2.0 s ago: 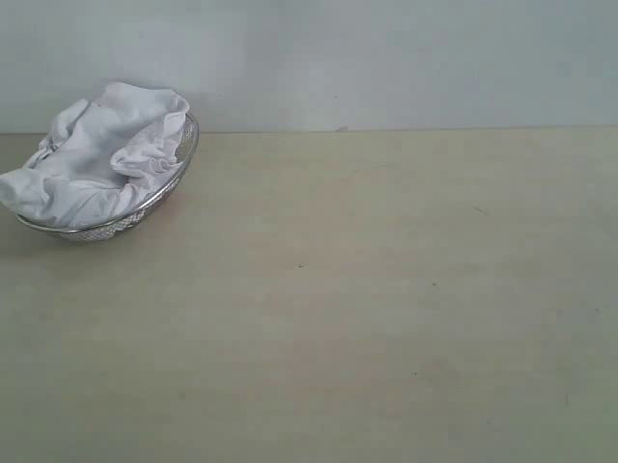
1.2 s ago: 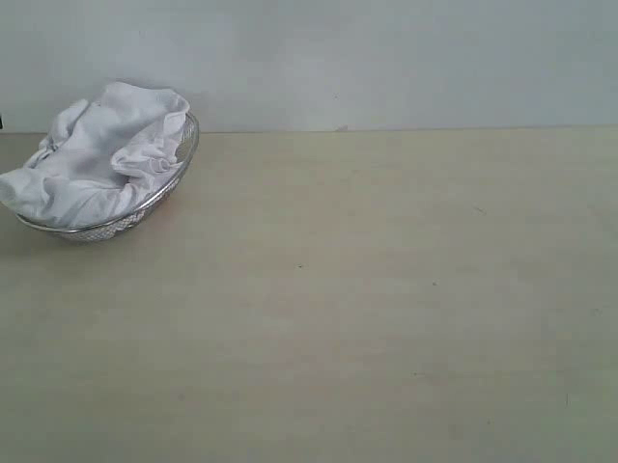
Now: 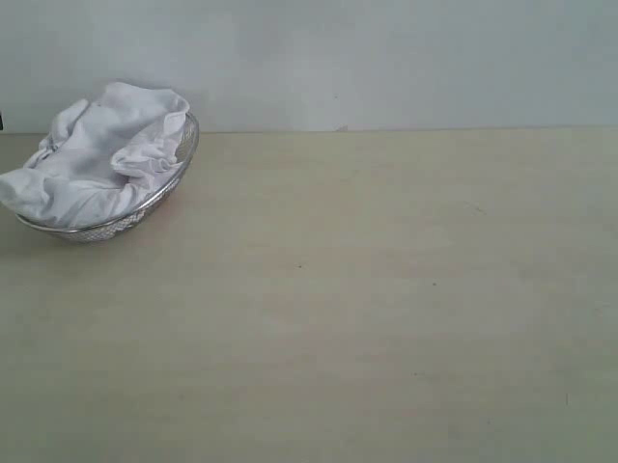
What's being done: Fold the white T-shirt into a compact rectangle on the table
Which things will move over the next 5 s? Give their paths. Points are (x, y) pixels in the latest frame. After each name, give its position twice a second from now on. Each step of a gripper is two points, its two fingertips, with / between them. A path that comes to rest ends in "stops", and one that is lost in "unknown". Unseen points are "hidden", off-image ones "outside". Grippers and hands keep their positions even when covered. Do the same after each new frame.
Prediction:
white T-shirt: (102, 162) (102, 162) (102, 162) (102, 162) (102, 162) (102, 162) (102, 160) (102, 160) (85, 104) (87, 108) (181, 138)
robot's left gripper: outside outside (34, 137)/(38, 137) (79, 119)/(83, 118) (87, 123)/(110, 123) (85, 157)/(130, 152) (93, 189)/(139, 181) (112, 182)/(125, 180) (83, 52)/(96, 50) outside outside
robot's right gripper: outside outside outside outside (561, 141)/(561, 141) (535, 176)/(535, 176) stops

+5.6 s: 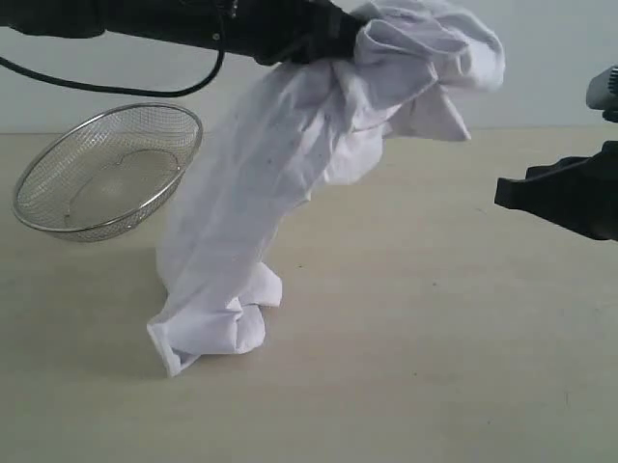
white T-shirt: (295, 174) (348, 159) (356, 232) (312, 297) (304, 309) stops
wire mesh basket: (108, 172) (108, 172) (108, 172) (108, 172) (108, 172) (108, 172) (108, 172) (103, 171) (87, 166) stops
robot's left gripper: (360, 30)/(372, 30) outside outside (320, 118)/(332, 123) (277, 120)/(313, 134) (267, 120)/(273, 122) (235, 165)/(238, 165) (204, 165)/(207, 165) (224, 152)/(226, 152) (273, 155)/(298, 161) (266, 195)/(303, 199)
robot's right gripper: (532, 179)/(532, 179) (531, 179)/(532, 179) (557, 180)/(557, 180) outside (605, 196)/(605, 196) (596, 200)/(596, 200) (440, 170)/(440, 170) (408, 181)/(408, 181) (439, 179)/(439, 179) (468, 175)/(468, 175) (475, 137)/(475, 137)

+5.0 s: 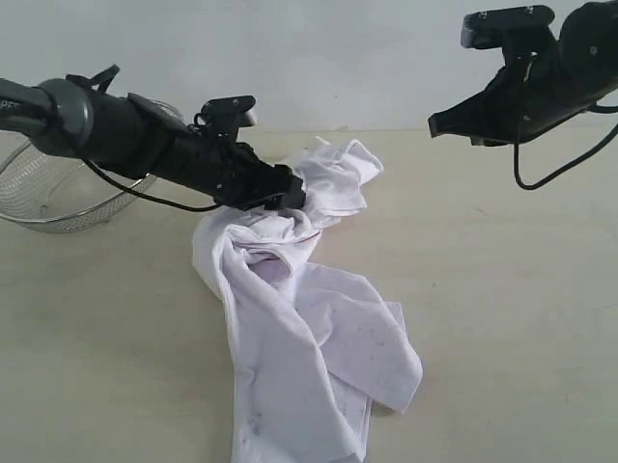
white T-shirt: (304, 312) (328, 318) (352, 324) (355, 319) (355, 319) (355, 319) (355, 319) (355, 317) (355, 316) (354, 310) (352, 294)
robot's left gripper: (266, 195)/(303, 199) (335, 204)/(344, 202) (404, 208)/(414, 208) (404, 184)/(435, 187) (422, 191)/(446, 200) (424, 206)/(442, 217) (430, 207)/(432, 209) (422, 153)/(425, 155) (416, 169)/(453, 185) (427, 198)/(458, 212) (407, 148)/(410, 149)
robot's right gripper: (475, 137)/(475, 137) (479, 128)/(479, 128) (531, 135)/(531, 135) (601, 72)/(601, 72) (591, 102)/(592, 102) (516, 141)/(516, 141) (504, 143)/(504, 143) (506, 141)/(506, 141) (511, 133)/(512, 133) stops

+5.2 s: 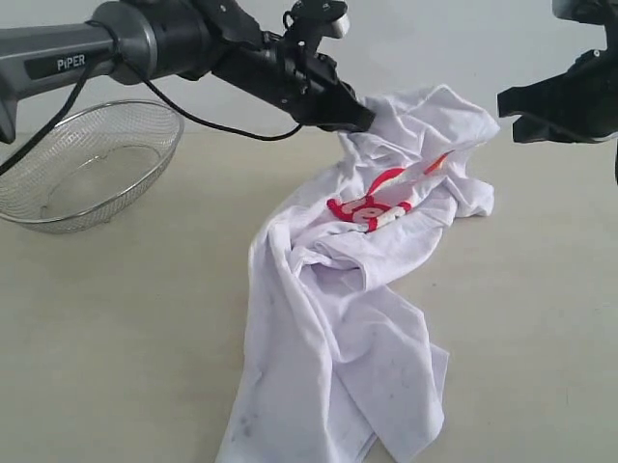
white T-shirt: (351, 287) (346, 298) (340, 294) (332, 291) (320, 273) (315, 280) (315, 280) (315, 280) (315, 280) (314, 280) (305, 289)
robot's left gripper: (367, 120)/(369, 121) (349, 154)/(352, 155) (344, 158)/(346, 159) (277, 118)/(279, 119) (223, 127)/(225, 127) (199, 132)/(237, 128) (247, 74)/(249, 74) (268, 322)/(272, 323) (264, 399)/(268, 400) (248, 409)/(251, 410) (199, 439)/(202, 440)
robot's right gripper: (515, 131)/(515, 131) (515, 132)/(515, 132) (516, 131)/(516, 131) (517, 129)/(517, 129) (511, 138)/(511, 138) (474, 157)/(474, 157) (374, 262)/(374, 262) (393, 312)/(393, 312) (357, 335)/(357, 335) (348, 387)/(348, 387) (322, 395)/(322, 395)

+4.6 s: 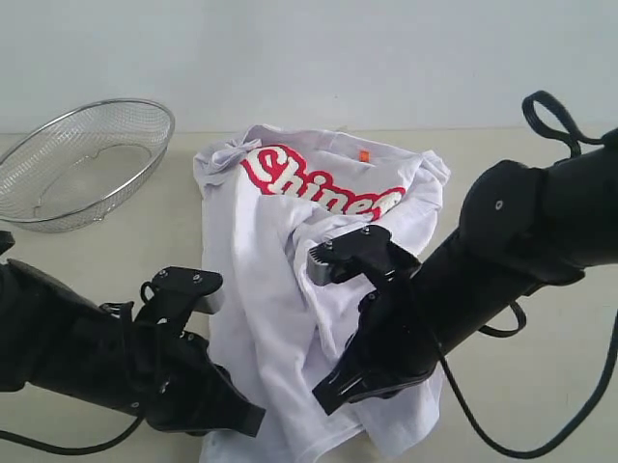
white T-shirt: (314, 281) (302, 291) (296, 293) (291, 295) stops
robot's left gripper: (243, 415)/(247, 416) (182, 430)/(186, 431) (138, 400)/(142, 402) (143, 405)/(147, 406) (169, 400)/(173, 401) (166, 440)/(169, 442) stops
robot's right gripper: (339, 391)/(339, 391) (322, 394)/(322, 393) (294, 394)/(294, 394) (302, 403)/(303, 403) (303, 406)/(303, 406) (304, 385)/(304, 385) (389, 342)/(389, 342) (362, 369)/(368, 363) (294, 337)/(335, 314) (272, 325)/(292, 317) (342, 318)/(342, 318)

